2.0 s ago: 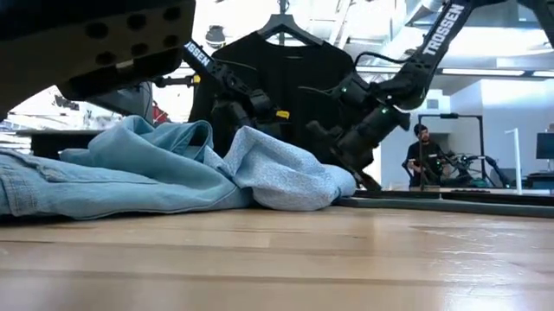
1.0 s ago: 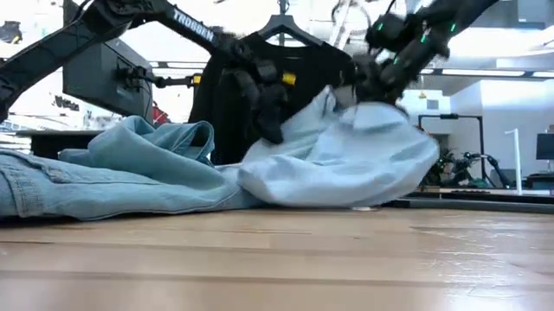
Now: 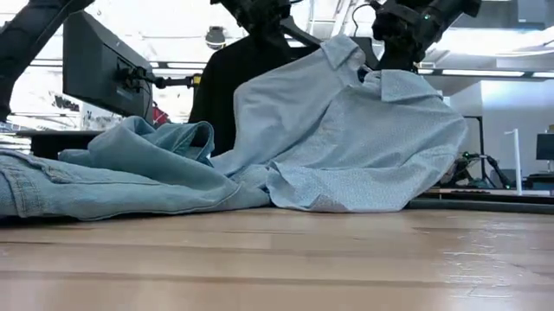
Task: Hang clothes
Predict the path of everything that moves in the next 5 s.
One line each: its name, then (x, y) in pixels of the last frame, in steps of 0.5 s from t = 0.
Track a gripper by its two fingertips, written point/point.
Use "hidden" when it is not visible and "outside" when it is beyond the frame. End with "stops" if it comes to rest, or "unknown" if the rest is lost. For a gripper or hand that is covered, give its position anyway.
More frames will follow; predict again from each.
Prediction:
light blue collared shirt: (345, 136) (345, 136) (331, 128) (320, 126) (309, 123) (299, 121) (298, 120) (299, 118) (304, 118) (343, 140) (351, 149)
dark grey hanger: (353, 78) (352, 78) (341, 69) (332, 63) (323, 58) (313, 52) (311, 51) (311, 47) (316, 47) (349, 73) (355, 89)
left gripper: (270, 67)/(294, 60) (299, 74)/(315, 53) (291, 56)/(291, 49) (287, 50)/(288, 44) (284, 44)/(285, 38) (280, 38)/(282, 33) (277, 36)/(278, 31) (277, 32)/(278, 27) (276, 32)/(278, 27) (259, 17)/(262, 13) (274, 28)/(289, 20)
right gripper: (377, 77)/(385, 80) (376, 76)/(384, 79) (370, 67)/(379, 71) (367, 59)/(374, 65) (364, 51)/(369, 59) (360, 42)/(364, 54) (355, 30)/(356, 45) (339, 21)/(343, 35) (331, 14)/(335, 21) (348, 43)/(353, 47) (348, 60)/(354, 64)

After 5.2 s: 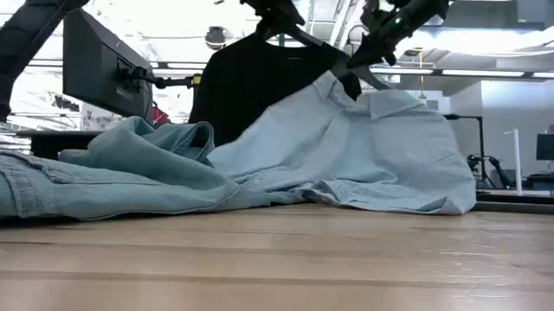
light blue collared shirt: (351, 151) (346, 153) (343, 152) (344, 151) (346, 150) (347, 150) (362, 141) (390, 132) (417, 151) (390, 186) (390, 186)
dark grey hanger: (353, 93) (347, 95) (348, 92) (350, 92) (351, 93) (350, 92) (353, 80) (362, 63) (366, 52) (338, 51) (364, 71)
left gripper: (284, 35)/(305, 25) (320, 76)/(333, 64) (323, 80)/(332, 74) (329, 74)/(336, 69) (328, 61)/(338, 56) (324, 63)/(336, 56) (299, 81)/(315, 71) (264, 100)/(286, 89) (265, 91)/(284, 84) (268, 23)/(282, 20) (241, 14)/(247, 6)
right gripper: (346, 65)/(352, 68) (340, 67)/(347, 70) (340, 63)/(346, 67) (340, 62)/(346, 66) (339, 62)/(345, 67) (337, 61)/(343, 65) (342, 48)/(349, 52) (354, 29)/(361, 34) (360, 16)/(366, 21) (336, 13)/(342, 17) (345, 32)/(353, 36)

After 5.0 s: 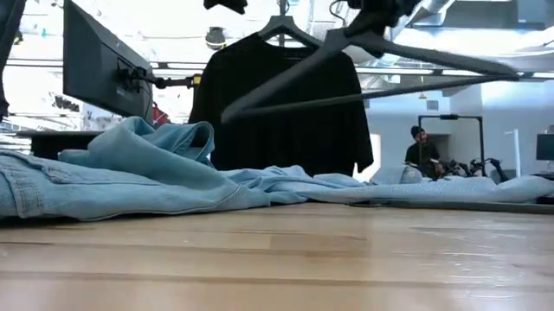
dark grey hanger: (364, 71) (424, 108) (424, 131) (410, 192) (407, 204) stops
black t-shirt: (280, 117) (280, 117) (280, 117) (280, 117) (280, 117) (280, 115) (281, 113) (281, 111) (274, 106) (261, 95) (255, 83)
black hanger: (283, 45) (283, 45) (283, 45) (283, 45) (283, 45) (282, 42) (281, 39) (280, 35) (277, 24) (265, 6) hidden
left gripper: (241, 14)/(247, 6) (216, 7)/(229, 10) (198, 35)/(206, 23) (205, 43)/(212, 33) (198, 54)/(205, 46) (198, 60)/(206, 52) (200, 64)/(209, 56) (203, 68)/(212, 60) (206, 66)/(214, 59) (210, 62)/(217, 55) (201, 34)/(209, 28)
right gripper: (345, 32)/(353, 36) (380, 60)/(390, 67) (382, 79)/(409, 83) (362, 82)/(373, 102) (340, 48)/(348, 59) (330, 37)/(336, 45) (322, 36)/(328, 42) (315, 34)/(319, 39) (317, 35)/(320, 41) (309, 17)/(312, 23) (313, 2)/(317, 7)

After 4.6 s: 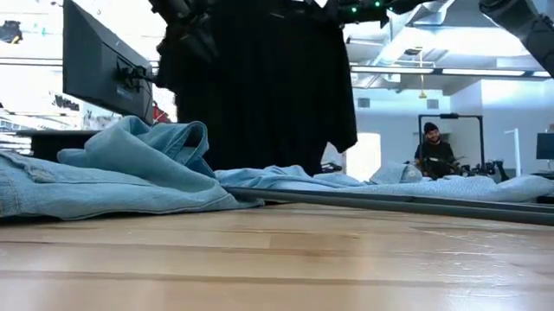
black t-shirt: (258, 92) (255, 81) (244, 73) (257, 88) (224, 88) (213, 84) (210, 83) (212, 81) (208, 79) (206, 75) (208, 71)
left gripper: (211, 61)/(218, 54) (198, 28)/(207, 22) outside outside outside outside outside outside outside outside outside
right gripper: (306, 12)/(310, 18) (314, 0)/(319, 4) outside (302, 3)/(307, 10) outside outside outside outside outside outside outside

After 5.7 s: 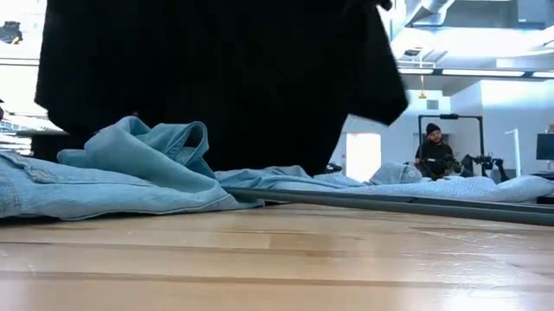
black t-shirt: (212, 65) (225, 71) (239, 78) (261, 117) (258, 151) (228, 167) (221, 169) stops
black hanger: hidden hidden hidden hidden (203, 2) (217, 0) (238, 0) hidden hidden (177, 6) (235, 20)
right gripper: (342, 11)/(349, 17) outside outside outside (333, 3)/(364, 3) outside outside outside outside (307, 2)/(317, 11) (296, 16)/(300, 24)

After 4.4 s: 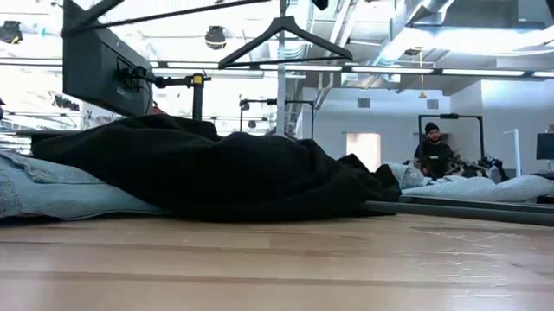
dark grey hanger: (407, 204) (407, 204) (407, 204) (407, 204) (407, 204) (407, 204) (407, 204) (407, 204) (412, 206) (453, 209) (494, 117)
black hanger: (164, 3) (227, 19) (267, 22) (276, 35) (282, 38) stops
left gripper: outside outside (181, 6)/(188, 4) (180, 15)/(187, 12) (173, 25)/(181, 22) (204, 24)/(210, 14) (242, 64)/(250, 57) (250, 148)/(265, 145) (251, 169)/(266, 167) (238, 175)/(252, 173) (252, 123)/(262, 115)
right gripper: (310, 0)/(322, 9) (294, 12)/(299, 22) (302, 29)/(307, 35) (316, 41)/(321, 49) (340, 56)/(351, 68) (376, 42)/(392, 58) (431, 105)/(448, 117) (464, 183)/(482, 188) (476, 207)/(491, 208) outside outside

